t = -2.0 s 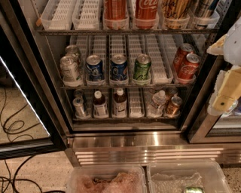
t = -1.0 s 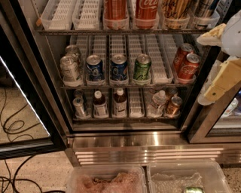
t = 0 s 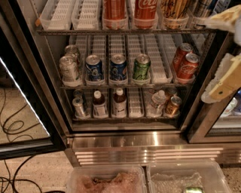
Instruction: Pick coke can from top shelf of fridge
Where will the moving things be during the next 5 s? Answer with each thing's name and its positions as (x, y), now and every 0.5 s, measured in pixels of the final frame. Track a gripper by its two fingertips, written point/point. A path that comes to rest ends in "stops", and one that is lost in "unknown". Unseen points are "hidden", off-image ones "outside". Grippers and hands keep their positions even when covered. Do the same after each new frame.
robot gripper: (204, 100)/(202, 22) (202, 95)/(207, 15) (189, 108)/(201, 35) (174, 105)/(196, 31) (168, 105)/(194, 31) (161, 96)/(186, 20) (151, 85)/(172, 6) (139, 84)/(160, 7) (128, 84)/(149, 7) (107, 80)/(132, 9) (107, 79)/(132, 8)

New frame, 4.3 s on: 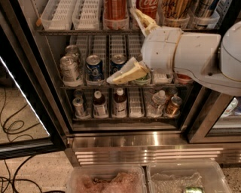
robot gripper: (107, 81)/(132, 10) (107, 80)/(132, 8) (107, 74)/(134, 1) (109, 67)/(135, 0) (108, 60)/(133, 0) (105, 54)/(131, 0) (104, 50)/(129, 0) (101, 50)/(124, 0) (98, 51)/(122, 0) (95, 52)/(123, 0) (93, 52)/(127, 0)

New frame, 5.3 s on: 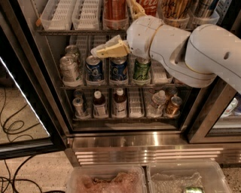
robot gripper: (92, 52)/(127, 0) (90, 47)/(130, 0) (90, 43)/(131, 0) (91, 40)/(132, 0) (93, 38)/(133, 0) (96, 35)/(132, 0) (99, 32)/(132, 0) (97, 34)/(129, 0) (93, 38)/(125, 0) (90, 40)/(124, 0) (91, 38)/(127, 0)

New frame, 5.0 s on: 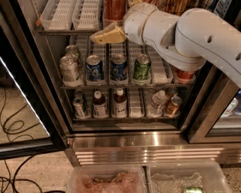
robot gripper: (91, 38)/(127, 0) (88, 35)/(126, 0) (87, 34)/(126, 0) (83, 29)/(125, 0) (79, 27)/(124, 0) (81, 27)/(126, 0) (88, 23)/(134, 0) (86, 23)/(133, 0) (80, 23)/(128, 0) (82, 20)/(127, 0) (92, 11)/(123, 0)

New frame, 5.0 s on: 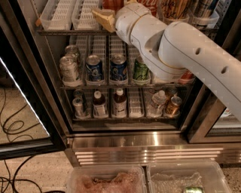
red coke can: (113, 11) (112, 10) (112, 10) (111, 8) (111, 5) (111, 3) (112, 3) (117, 7) (127, 18) (133, 33) (124, 50)
robot gripper: (92, 11)/(123, 0) (97, 4)/(120, 0) (98, 4)/(120, 0) (96, 1)/(119, 0) (95, 0)/(118, 0) (95, 0)/(118, 0) (96, 0)/(120, 0) (102, 0)/(123, 0) (112, 14)/(133, 3) (117, 35)/(139, 12) (109, 54)/(130, 29)

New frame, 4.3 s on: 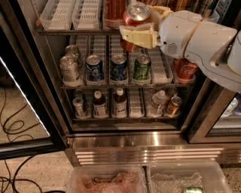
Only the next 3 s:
red coke can: (136, 27) (127, 45) (119, 62) (109, 84) (104, 96) (101, 104) (97, 117)
robot gripper: (120, 29)/(142, 7) (112, 47)/(133, 24) (104, 66)/(124, 40) (94, 89)/(114, 63) (88, 102)/(108, 75) (85, 110)/(105, 83) (79, 124)/(101, 96)

